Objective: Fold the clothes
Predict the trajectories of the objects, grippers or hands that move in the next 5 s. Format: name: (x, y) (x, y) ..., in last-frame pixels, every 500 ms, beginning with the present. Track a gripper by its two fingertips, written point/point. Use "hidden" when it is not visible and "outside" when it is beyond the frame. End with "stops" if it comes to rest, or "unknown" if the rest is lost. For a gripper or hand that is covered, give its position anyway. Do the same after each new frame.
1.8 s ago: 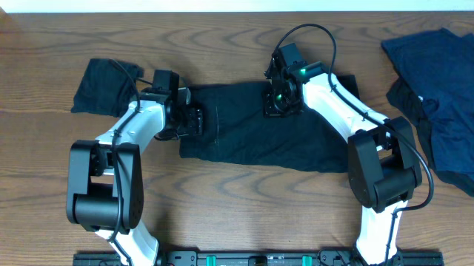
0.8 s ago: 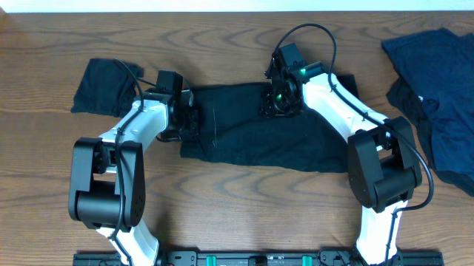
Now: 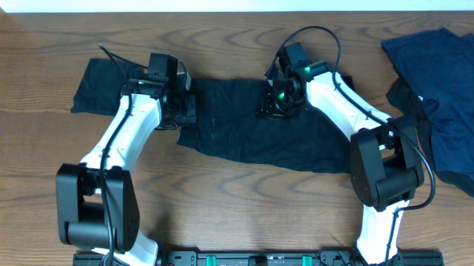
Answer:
black shorts with grey waistband: (269, 122) (265, 119) (262, 116) (264, 116) (266, 116) (268, 115) (269, 115) (270, 115) (274, 115) (281, 115) (287, 115)
robot's left gripper: (189, 117)/(190, 117) (187, 102)/(188, 102) (186, 96)/(187, 95) (186, 97)/(187, 97) (194, 89)/(195, 88) (204, 88)/(204, 88) (204, 88)/(204, 88) (205, 86)/(205, 86) (216, 84)/(217, 84) (230, 81)/(231, 81) (244, 80)/(245, 80)
robot's right gripper: (256, 114)/(264, 116) (252, 122)/(252, 122) (241, 138)/(241, 138) (249, 122)/(249, 122) (253, 110)/(253, 110) (242, 114)/(242, 114) (262, 76)/(262, 76) (253, 82)/(253, 82) (261, 89)/(261, 89) (316, 111)/(316, 111) (329, 132)/(329, 132)

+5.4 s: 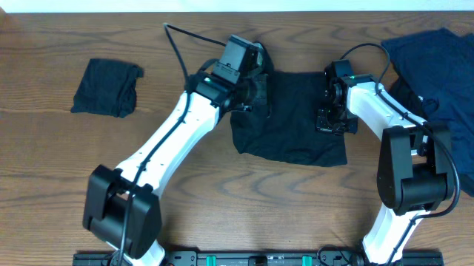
black shorts with grey waistband: (290, 115) (292, 116) (293, 116) (293, 116) (293, 116) (293, 115) (293, 115) (293, 115) (293, 115) (292, 115) (262, 115)
robot's left gripper: (263, 90)/(264, 90) (283, 95)/(284, 95) (293, 105)/(294, 105) (294, 101)/(308, 102) (283, 93)/(299, 94) (276, 94)/(279, 94) (271, 97)/(272, 97) (262, 128)/(263, 128) (264, 132)/(265, 132) (256, 139)/(257, 139) (209, 107)/(210, 107)
robot's right gripper: (328, 132)/(328, 132) (328, 132)/(328, 132) (328, 132)/(328, 132) (329, 132)/(329, 132) (349, 114)/(351, 114) (332, 75)/(332, 75) (316, 89)/(328, 91) (315, 91)/(328, 93) (307, 86)/(320, 87) stops

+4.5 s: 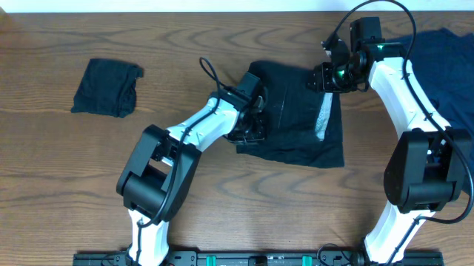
black shorts with grey waistband: (292, 115) (262, 115) (250, 115) (248, 115) (247, 115) (247, 115) (247, 115) (245, 118) (244, 123) stops
robot's left gripper: (256, 139)/(257, 139) (209, 107)/(210, 107) (216, 85)/(218, 85) (183, 100)/(185, 99) (159, 101)/(162, 99) (160, 102)/(163, 101) (160, 102)/(163, 101) (160, 102)/(163, 101) (160, 102)/(163, 100) (160, 101)/(163, 100) (201, 99)/(202, 98)
robot's right gripper: (308, 84)/(321, 85) (308, 86)/(321, 86) (291, 91)/(305, 90) (260, 106)/(273, 108) (230, 130)/(241, 134) (226, 137)/(238, 145) (229, 136)/(241, 142) (234, 132)/(236, 133) (236, 151)/(236, 151) (231, 153)/(242, 158) (253, 124)/(254, 124)

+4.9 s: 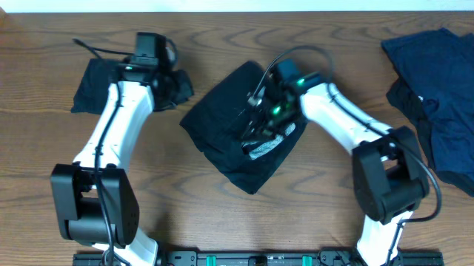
black shorts with grey waistband: (243, 127) (245, 127) (247, 128) (248, 128) (249, 128) (249, 128) (249, 128) (250, 128) (249, 128) (248, 128) (230, 133)
robot's left gripper: (189, 95)/(190, 95) (224, 107)/(224, 107) (237, 138)/(238, 138) (233, 161)/(234, 161) (232, 167)/(233, 167) (236, 142)/(238, 142) (235, 168)/(236, 167) (185, 166)/(186, 166) (223, 139)/(223, 139) (243, 155)/(243, 155) (206, 159)/(207, 159)
robot's right gripper: (243, 135)/(245, 135) (276, 105)/(276, 105) (287, 104)/(287, 104) (286, 115)/(287, 115) (289, 115)/(290, 115) (304, 94)/(324, 99) (309, 93)/(339, 101) stops

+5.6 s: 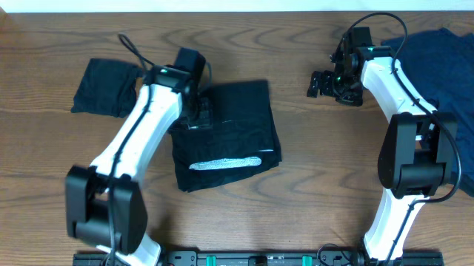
black shorts with grey waistband: (224, 134) (224, 134) (224, 134) (224, 134) (224, 134) (224, 134) (225, 135) (225, 137) (219, 130) (201, 100) (165, 88)
robot's left gripper: (180, 127)/(204, 124) (165, 133)/(199, 129) (164, 136)/(197, 131) (168, 141)/(201, 135) (165, 139)/(199, 130) (172, 157)/(204, 148) (176, 162)/(204, 151) (191, 158)/(195, 157) (185, 148)/(187, 147) (164, 104)/(166, 104) (129, 74)/(131, 74)

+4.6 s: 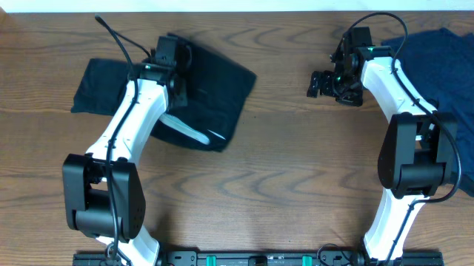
black shorts with grey waistband: (197, 95) (157, 86) (118, 77) (101, 76) (91, 77) (87, 81) (81, 95) (82, 95) (86, 94) (93, 91) (99, 91)
robot's left gripper: (159, 96)/(161, 96) (118, 75)/(121, 75) (79, 80)/(81, 79) (65, 81)/(67, 81) (49, 84)/(51, 84) (46, 91)/(48, 90) (14, 106)/(48, 87) (52, 83)/(56, 80) (80, 98)/(81, 97) (96, 97)/(97, 96) (110, 95)/(111, 95)

